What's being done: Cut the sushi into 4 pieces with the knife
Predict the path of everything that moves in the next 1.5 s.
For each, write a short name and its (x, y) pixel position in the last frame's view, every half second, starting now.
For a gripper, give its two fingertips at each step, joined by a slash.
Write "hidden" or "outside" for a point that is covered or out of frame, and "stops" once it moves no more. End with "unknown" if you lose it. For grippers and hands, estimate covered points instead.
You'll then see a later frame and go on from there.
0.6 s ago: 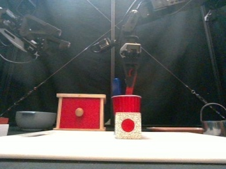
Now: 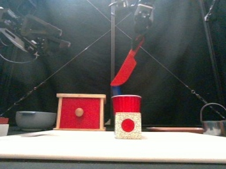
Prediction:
red plastic knife: (127, 64) (126, 29) (128, 39) (125, 46)
left gripper: (61, 33)/(70, 44) (61, 28)/(69, 41) (68, 27)/(76, 41) (96, 44)/(99, 56)
right gripper: (134, 50)/(136, 48) (142, 19)/(145, 21) (148, 34)/(150, 36) (145, 40)/(147, 42)

